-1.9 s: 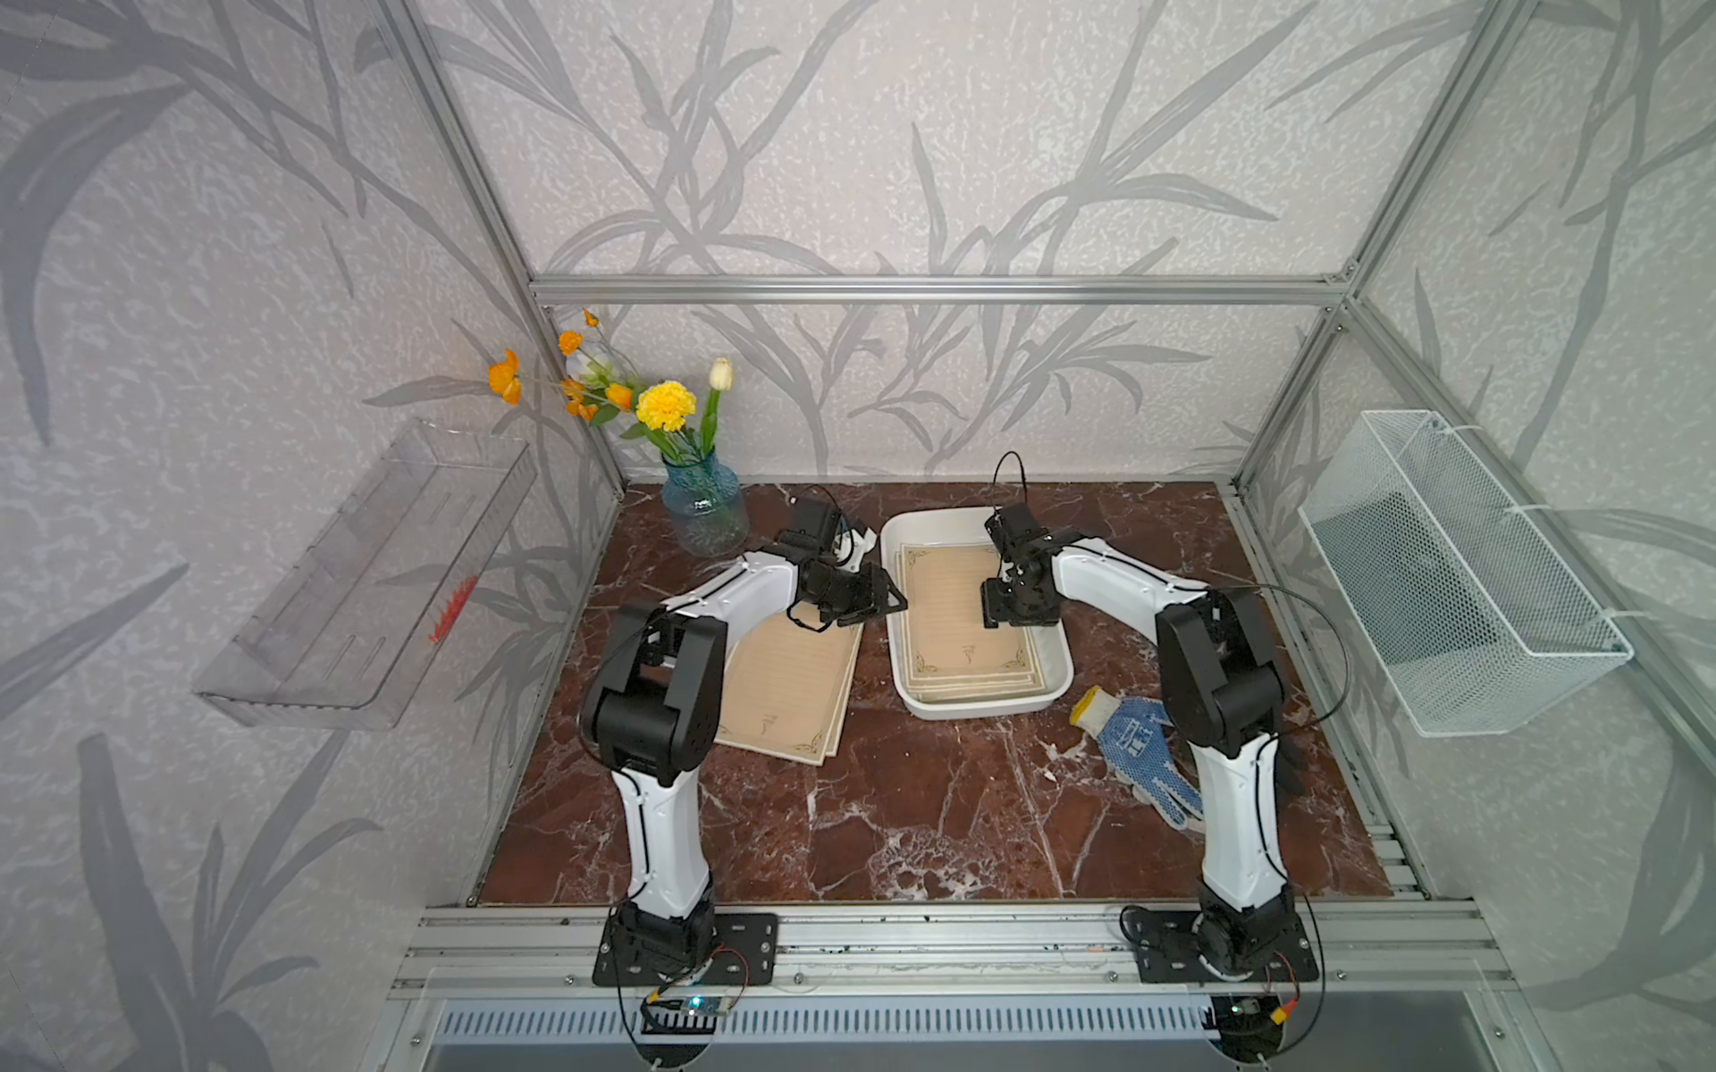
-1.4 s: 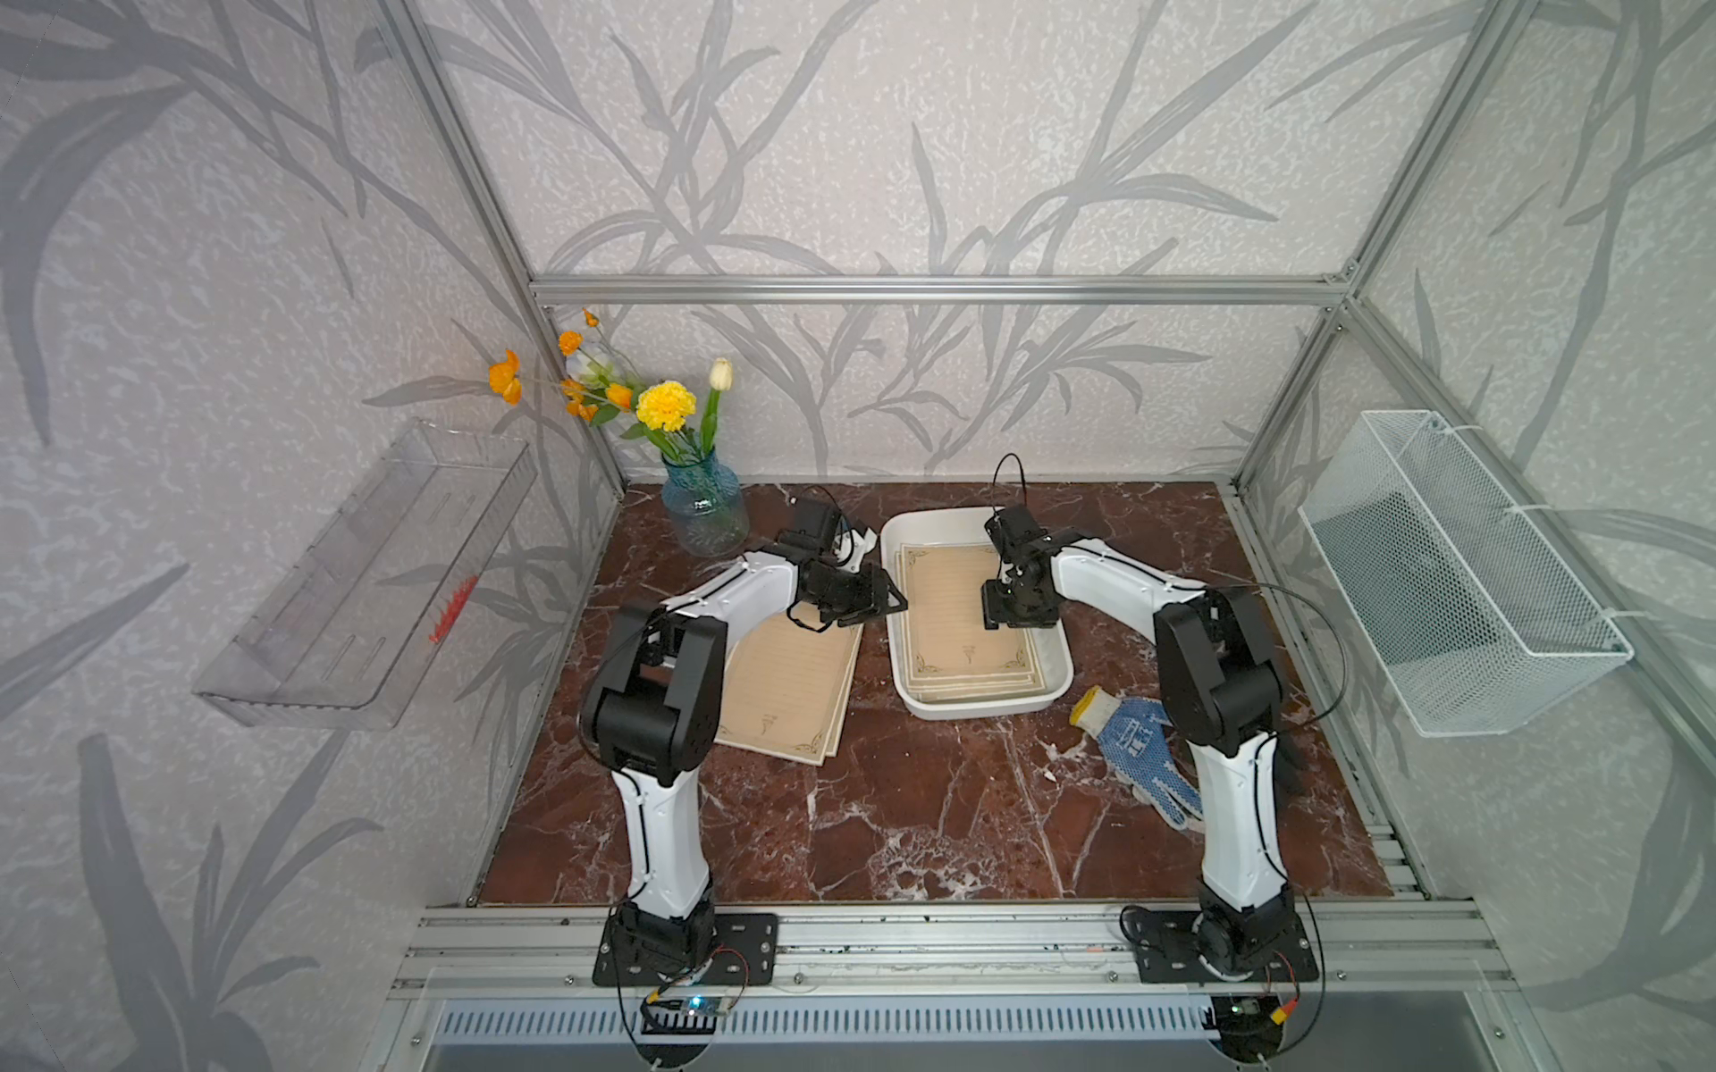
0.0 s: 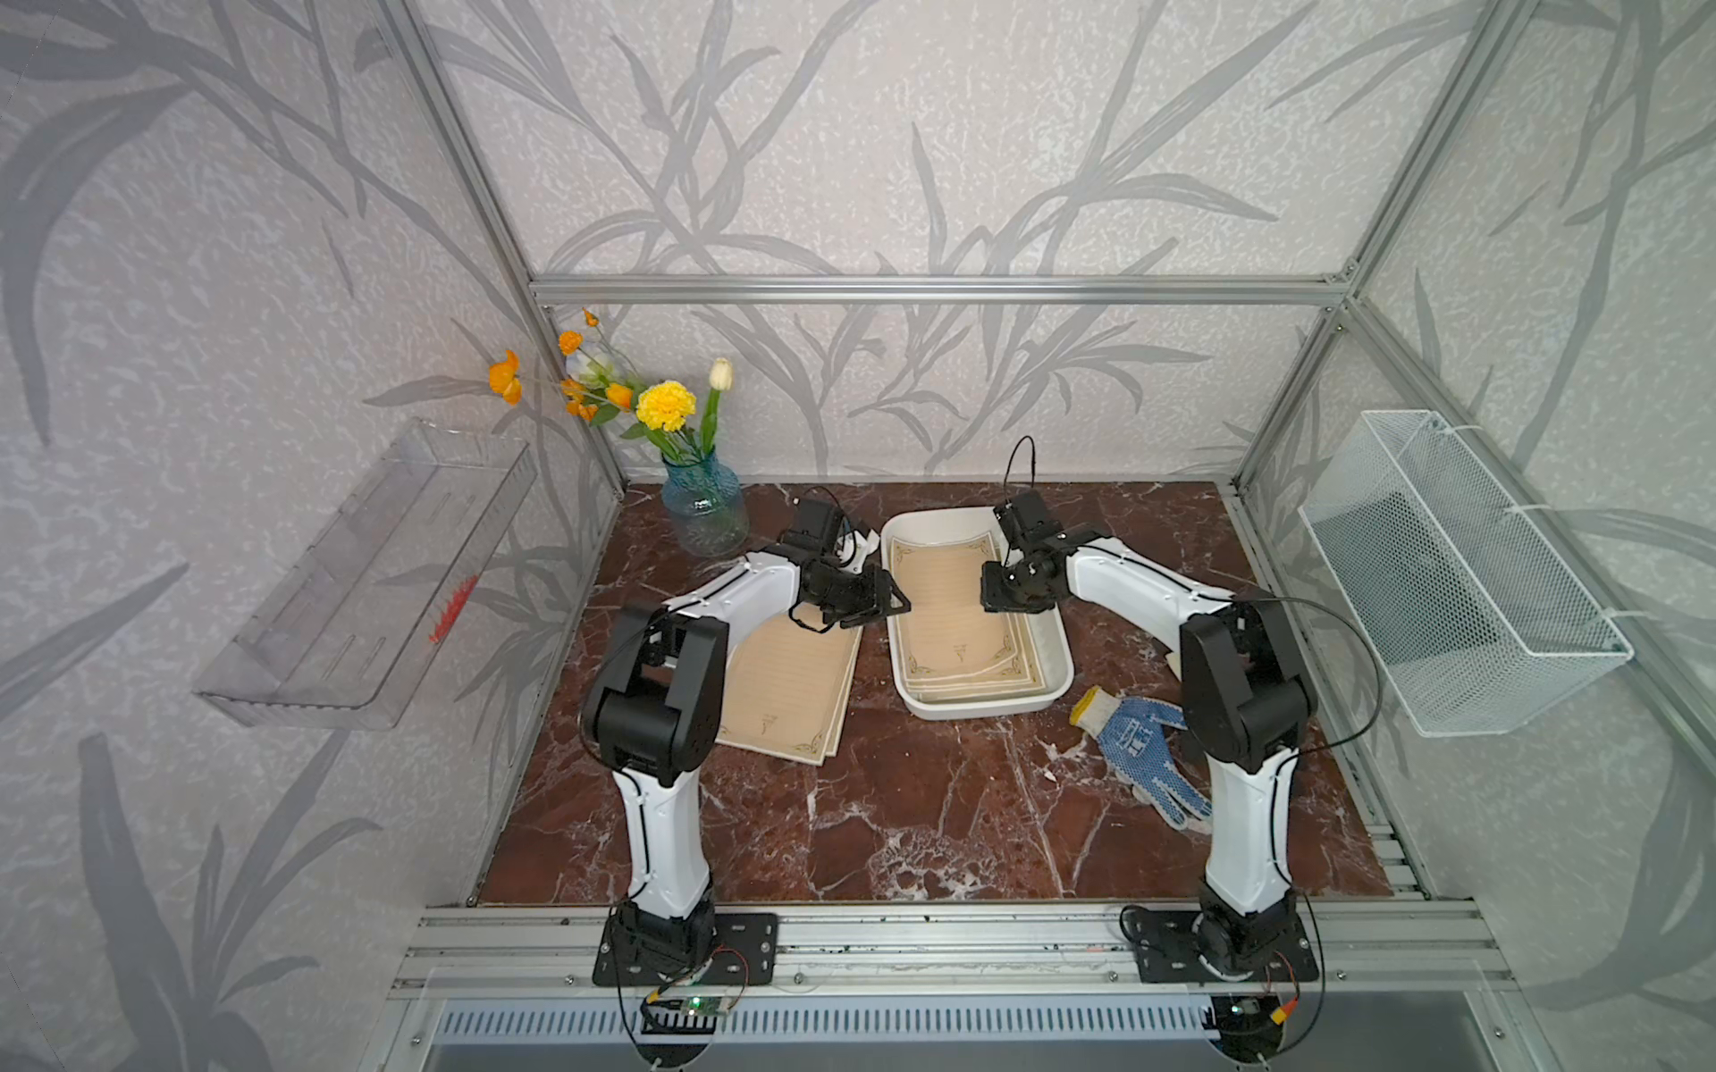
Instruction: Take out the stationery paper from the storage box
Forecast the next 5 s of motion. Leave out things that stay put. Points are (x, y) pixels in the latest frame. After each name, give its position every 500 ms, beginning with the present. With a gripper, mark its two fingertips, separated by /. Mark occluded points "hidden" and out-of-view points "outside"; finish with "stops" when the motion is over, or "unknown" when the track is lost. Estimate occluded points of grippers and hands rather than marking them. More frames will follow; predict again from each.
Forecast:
robot's right gripper: (982, 600)/(1007, 601) (981, 606)/(998, 608) (983, 615)/(1000, 619) (974, 614)/(985, 618) (968, 610)/(979, 614) (970, 612)/(989, 618) (971, 613)/(989, 620) (959, 612)/(971, 619) (957, 612)/(962, 616) (962, 610)/(963, 611) (981, 583)/(981, 583)

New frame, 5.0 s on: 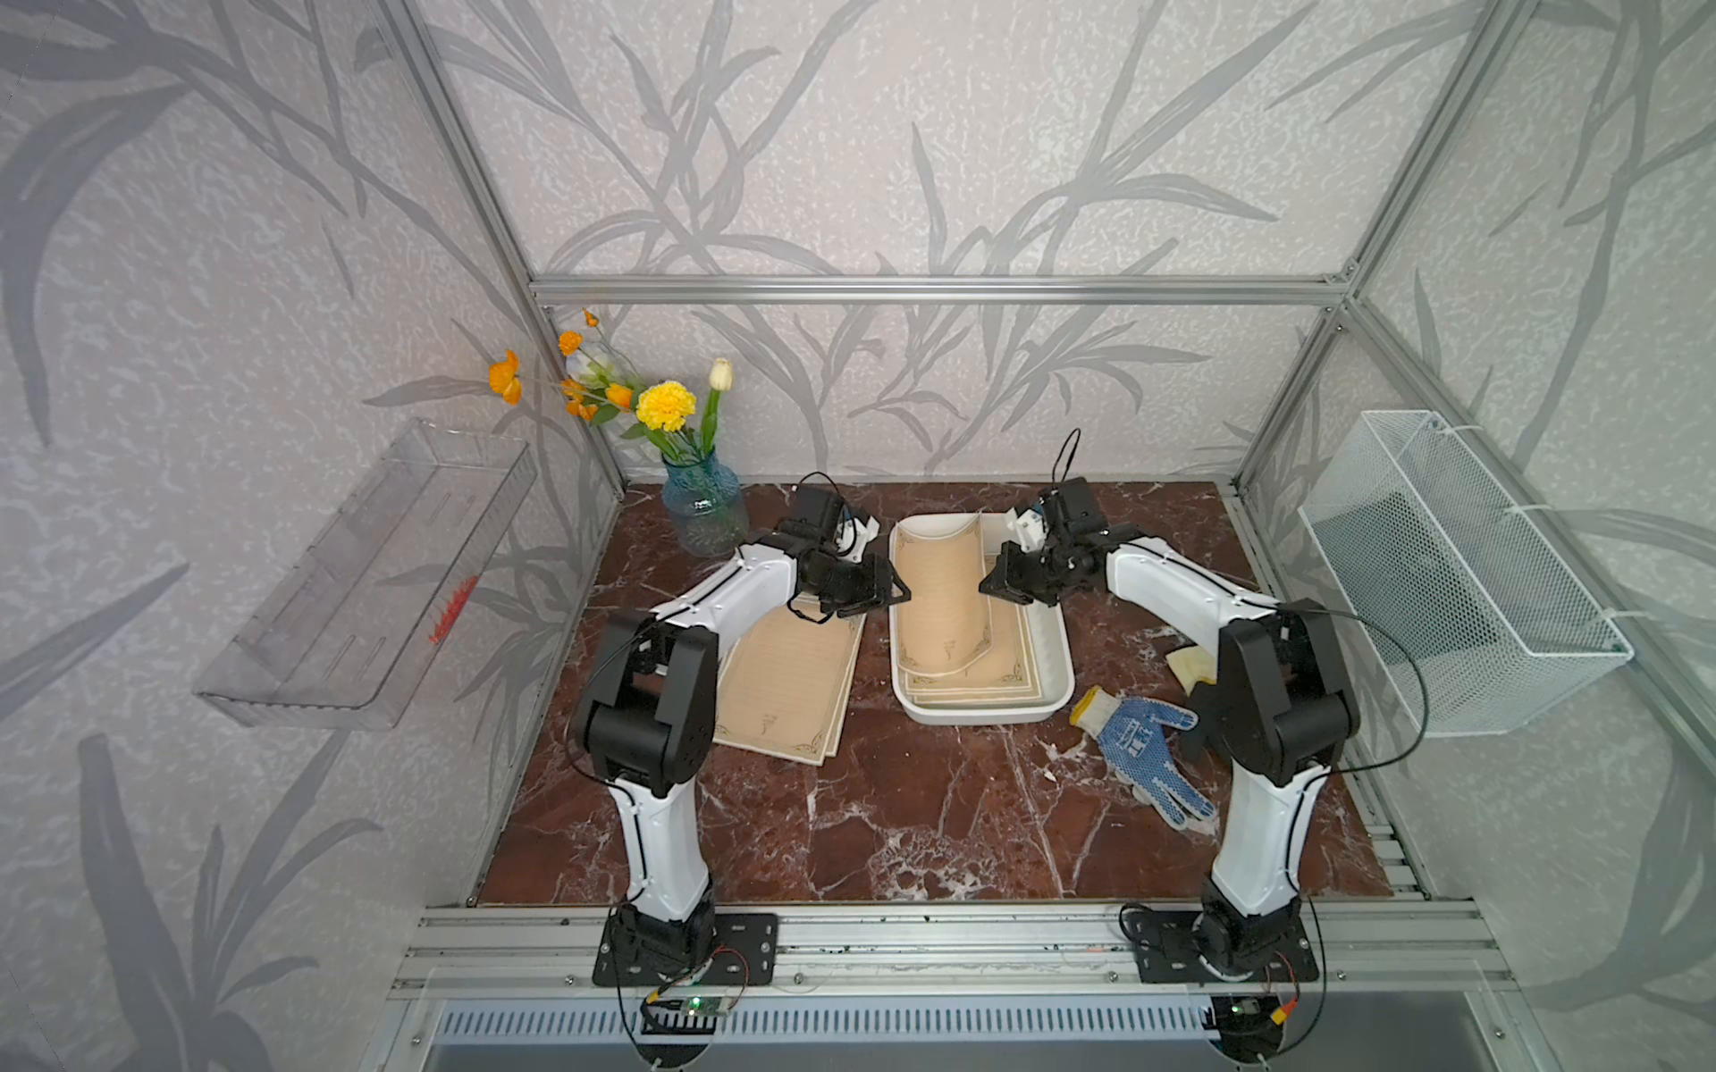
beige stationery paper: (941, 598) (954, 521) (985, 428) (983, 459) (983, 584) (942, 565) (943, 520) (974, 502) (981, 499) (984, 511) (922, 539)
robot's left gripper: (883, 603)/(909, 596) (843, 545)/(871, 542) (839, 493)/(858, 496) (906, 510)/(919, 557) (898, 536)/(906, 573) (894, 573)/(895, 584) (901, 559)/(901, 563) (900, 544)/(901, 549) (897, 542)/(898, 544) (894, 539)/(895, 541) (836, 518)/(837, 519)
robot's right gripper: (979, 588)/(980, 589) (979, 531)/(980, 530) (1062, 460)/(1063, 459) (1096, 498)/(1097, 496) (1090, 535)/(1091, 533) (1046, 552)/(1046, 550) (1050, 539)/(1051, 537) (1070, 523)/(1071, 521) (1080, 517)/(1080, 516) (1072, 543)/(1081, 500) (1065, 550)/(1077, 504)

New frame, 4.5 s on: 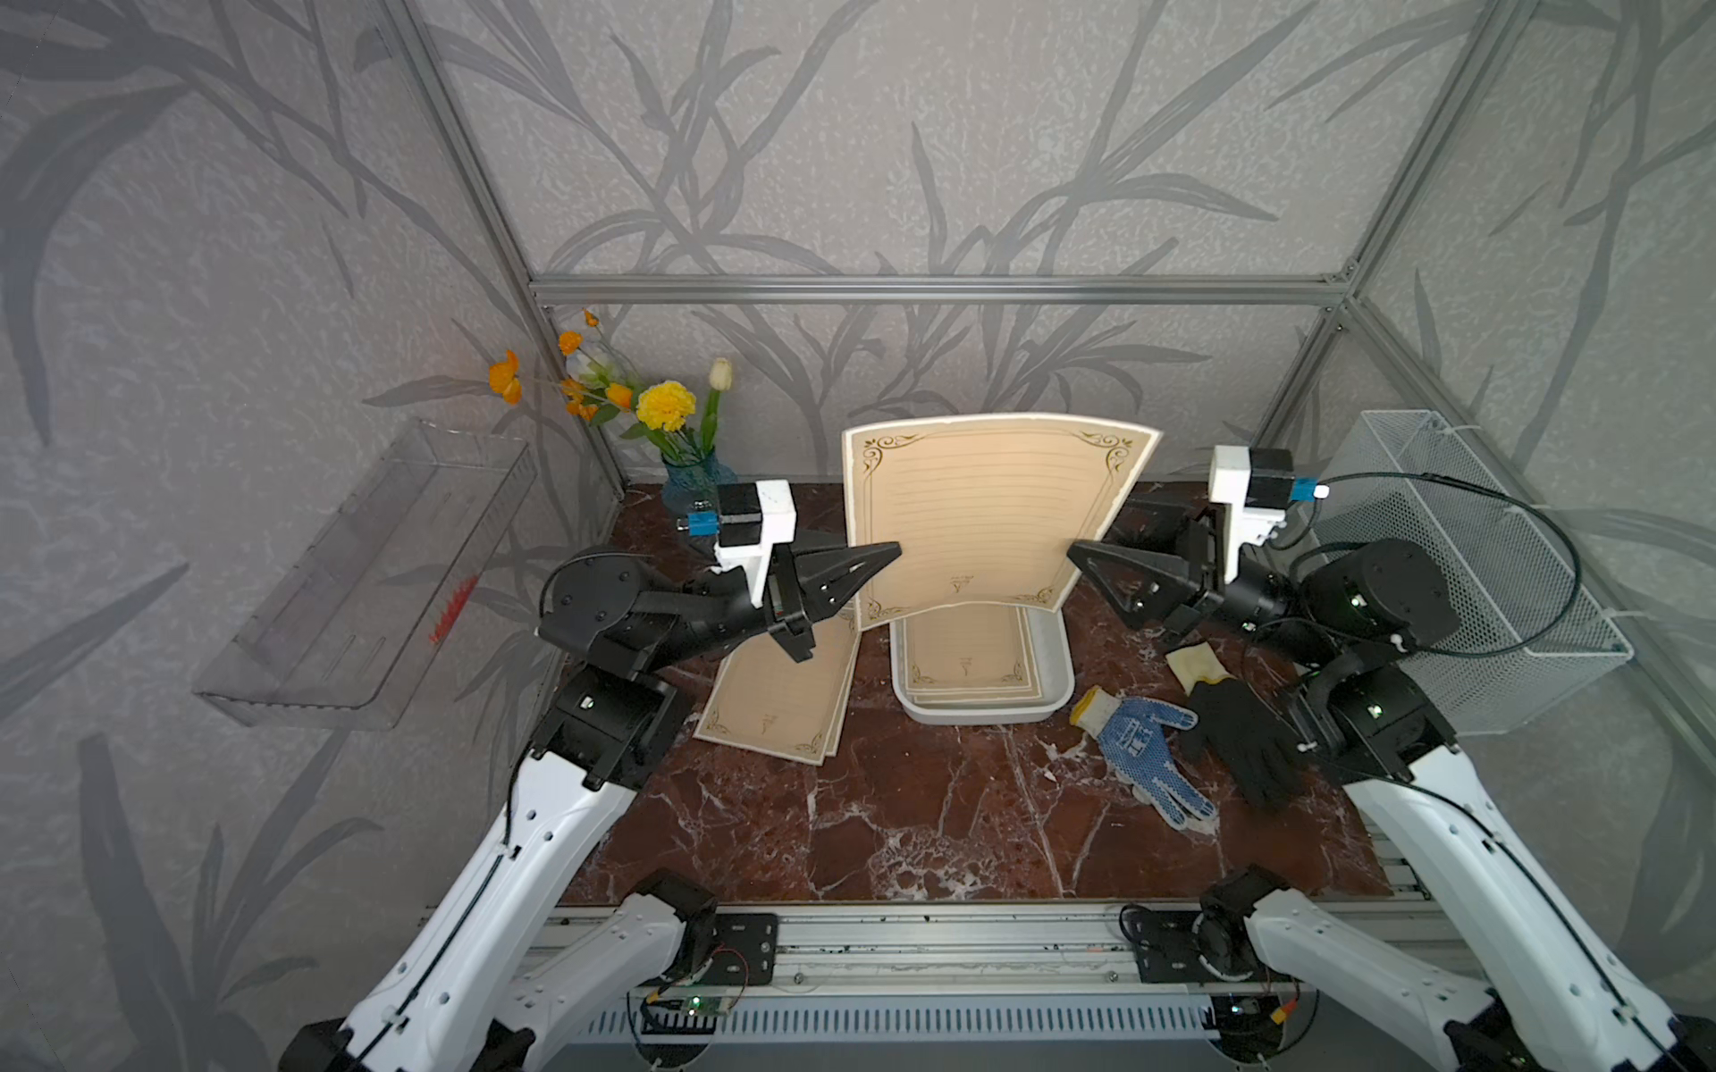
beige stationery paper: (984, 512) (918, 541) (852, 570) (808, 590) (799, 597) (791, 611) (785, 632) (779, 653) (775, 661) stops
robot's left gripper: (892, 539)/(893, 541) (833, 520)/(834, 521) (806, 572)/(807, 573) (767, 596)/(768, 597) (770, 608)/(772, 608) (774, 595)/(775, 595) (771, 611)/(771, 610) (755, 629)/(756, 629) (741, 644)/(748, 641) (714, 654)/(729, 649) (689, 639)/(710, 634)
robot's right gripper: (1071, 543)/(1081, 500) (1064, 550)/(1076, 504) (1053, 553)/(1065, 508) (1019, 566)/(1032, 523) (998, 587)/(1011, 542) (983, 599)/(998, 555) (981, 600)/(997, 557) (976, 602)/(991, 559) (971, 608)/(987, 563) (974, 573)/(999, 534) (993, 549)/(1030, 523)

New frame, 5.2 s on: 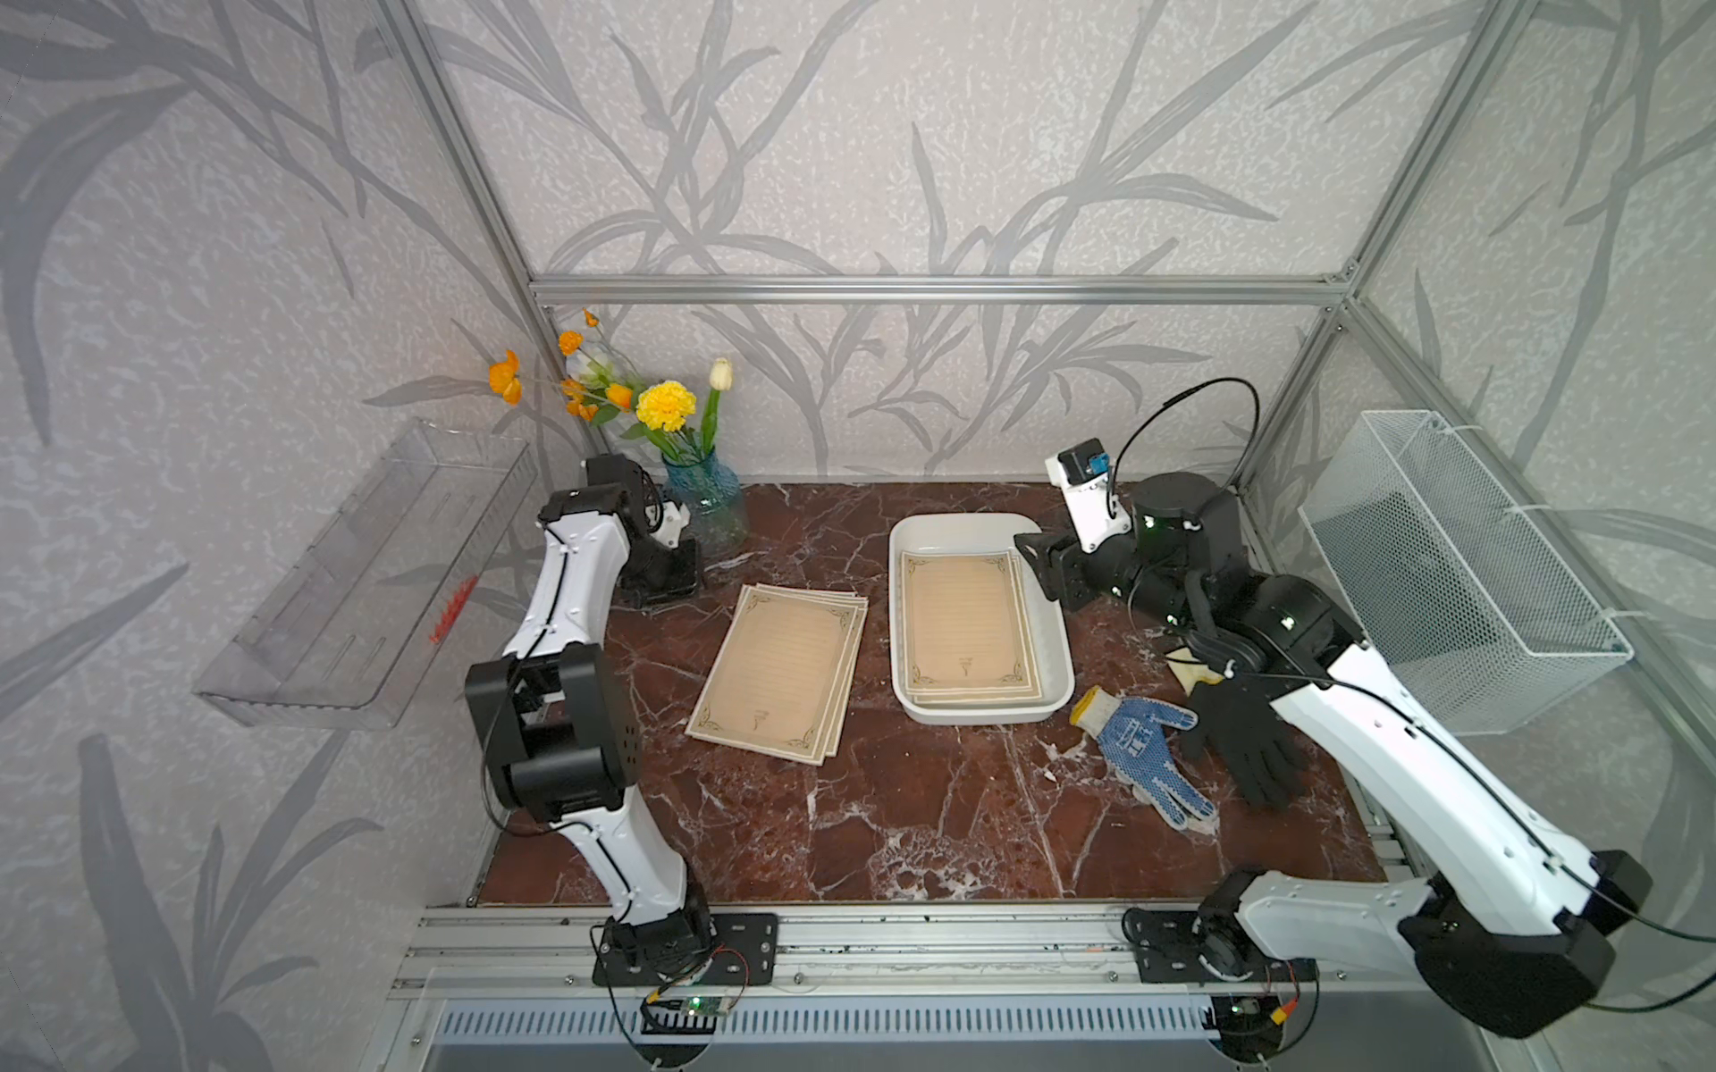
robot's left gripper: (690, 596)/(711, 592) (782, 548)/(816, 562) (824, 550)/(855, 558) (845, 583)/(875, 580) (859, 604)/(886, 600) (867, 612)/(891, 607) (870, 615)/(894, 609) stops
robot's right gripper: (1018, 539)/(1058, 518) (1038, 540)/(1074, 529) (1020, 572)/(1047, 565) (1008, 619)/(1039, 615) (1004, 622)/(1035, 620) (998, 625)/(1027, 625) (994, 622)/(1021, 623) (989, 612)/(1012, 614) (980, 601)/(994, 604) (974, 601)/(984, 605) (973, 611)/(983, 615)

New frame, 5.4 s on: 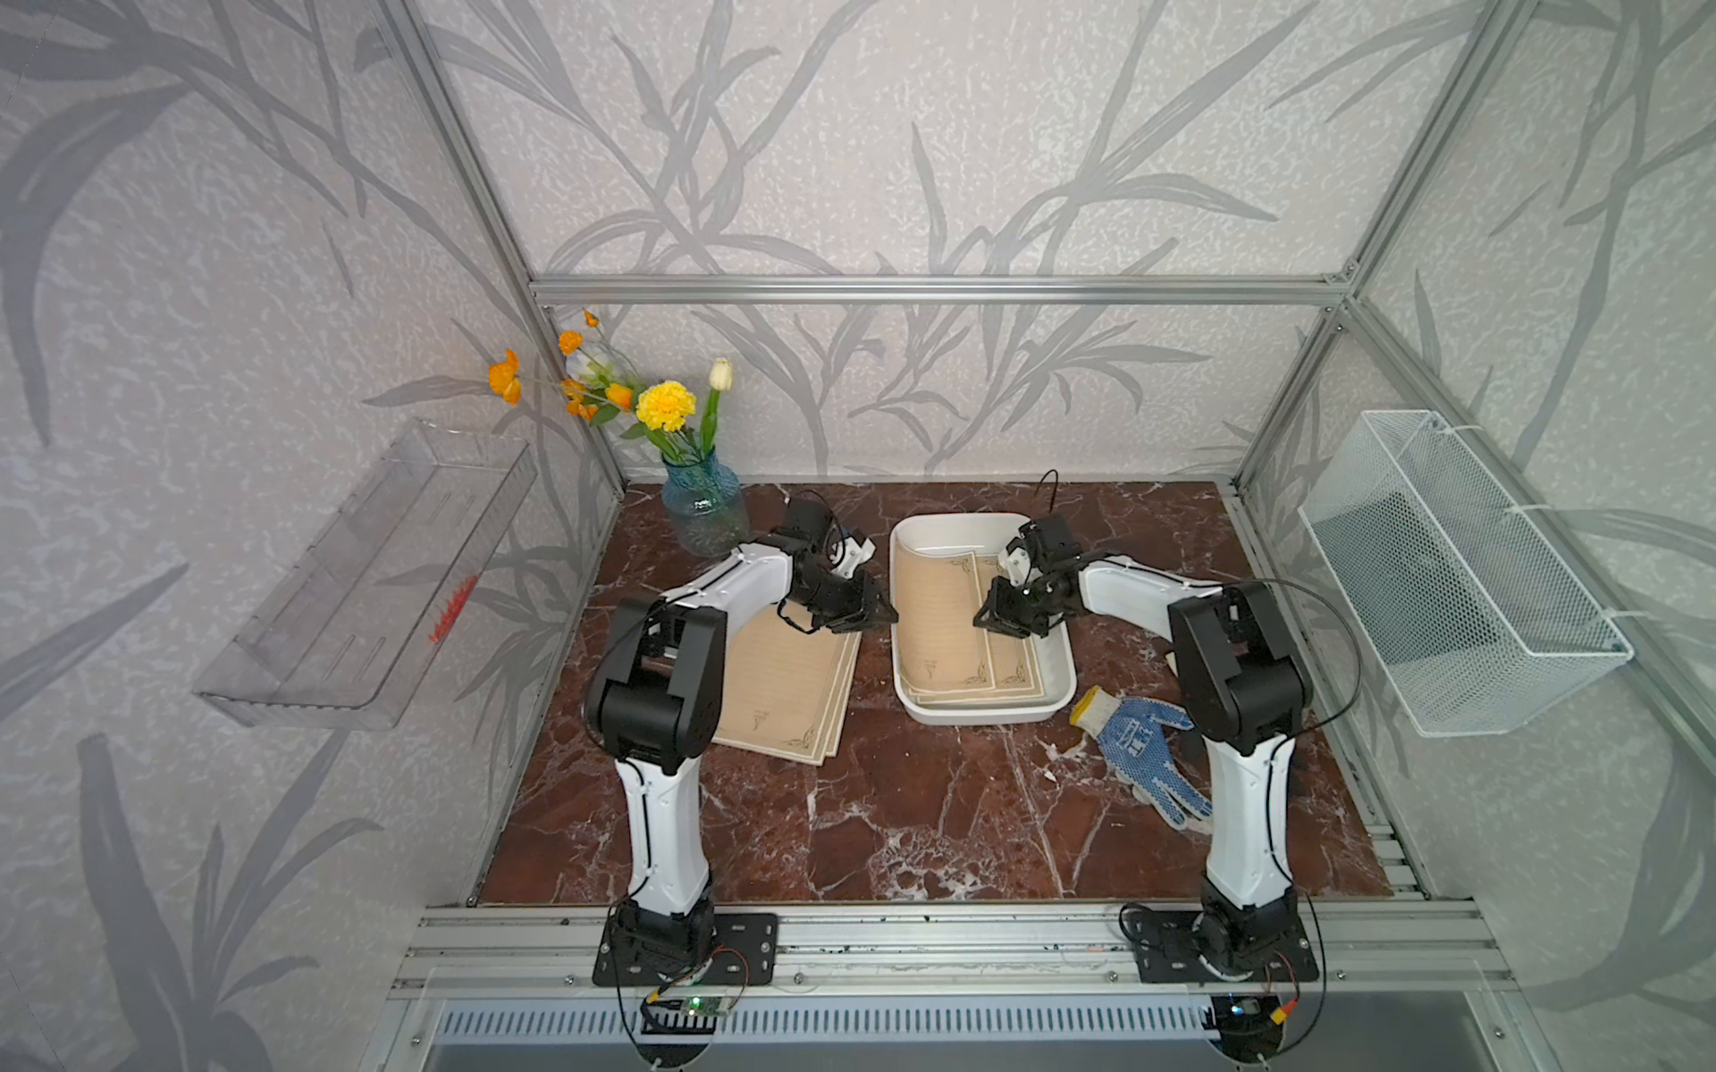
beige stationery paper: (938, 619) (936, 619) (938, 614) (941, 608) (976, 548) (989, 500) (996, 518) (988, 587) (992, 582) (985, 556) (969, 549)
robot's left gripper: (880, 624)/(897, 619) (881, 625)/(897, 620) (881, 625)/(897, 620) (874, 606)/(901, 599) (857, 563)/(890, 565) (846, 550)/(880, 561) (862, 539)/(890, 573) (873, 541)/(892, 582) (886, 572)/(902, 627) (886, 555)/(903, 606) (876, 564)/(883, 585)
robot's right gripper: (975, 622)/(985, 626) (973, 623)/(974, 624) (963, 619)/(968, 622) (980, 599)/(981, 599) (988, 547)/(990, 547) (1034, 511)/(1036, 510) (1089, 526)/(1090, 524) (1076, 543)/(1077, 541) (1058, 520)/(1060, 519) (1041, 540)/(1042, 538) (1025, 561)/(1025, 559)

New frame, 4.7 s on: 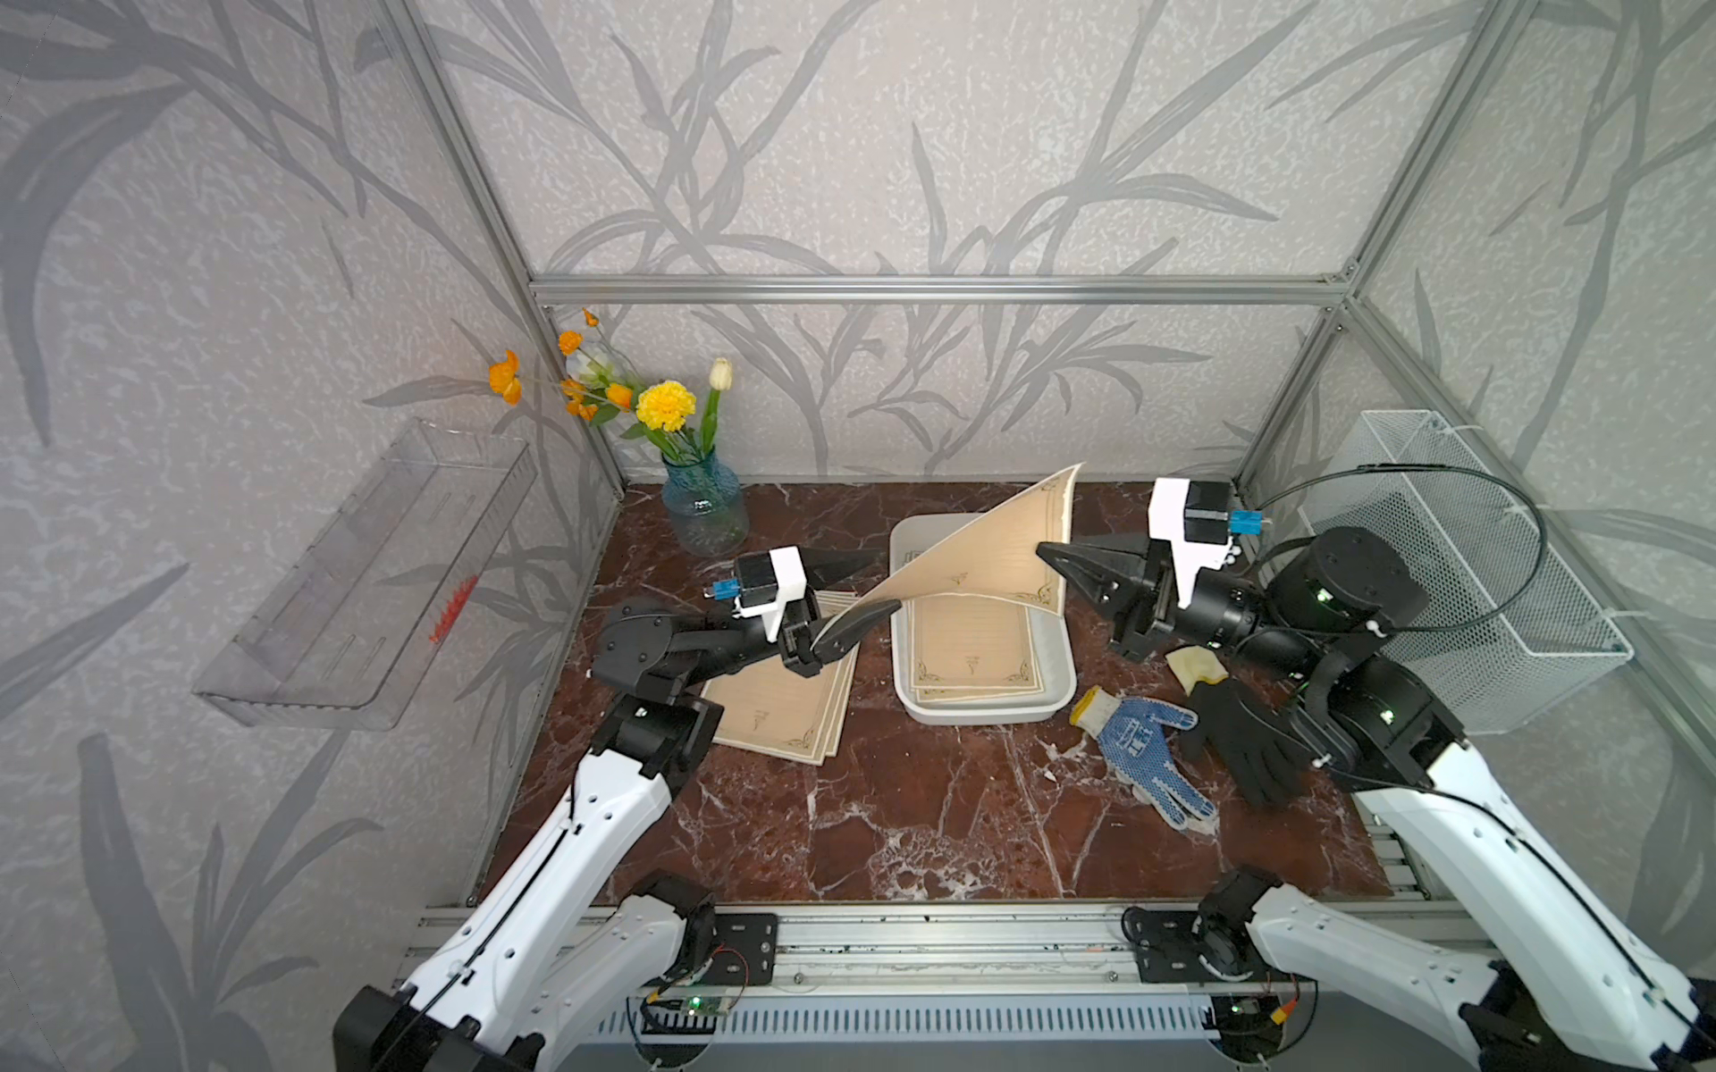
beige stationery paper: (984, 555) (959, 546) (935, 536) (900, 530) (820, 554) (805, 588) (795, 615) (798, 617) (800, 633) (794, 648) (788, 651)
robot's left gripper: (880, 554)/(896, 599) (878, 567)/(880, 573) (882, 552)/(883, 554) (833, 527)/(834, 528) (775, 571)/(776, 571) (770, 599)/(772, 599) (783, 607)/(784, 607) (792, 601)/(793, 601) (791, 621)/(792, 621) (783, 629)/(784, 629) (769, 633)/(770, 633)
robot's right gripper: (1037, 546)/(1038, 544) (1024, 566)/(1024, 565) (1030, 600)/(1048, 552) (1030, 603)/(1049, 554) (994, 593)/(1014, 553) (985, 605)/(1004, 562) (975, 624)/(994, 578) (973, 629)/(992, 583) (968, 635)/(986, 588) (964, 641)/(981, 594) (952, 645)/(968, 598)

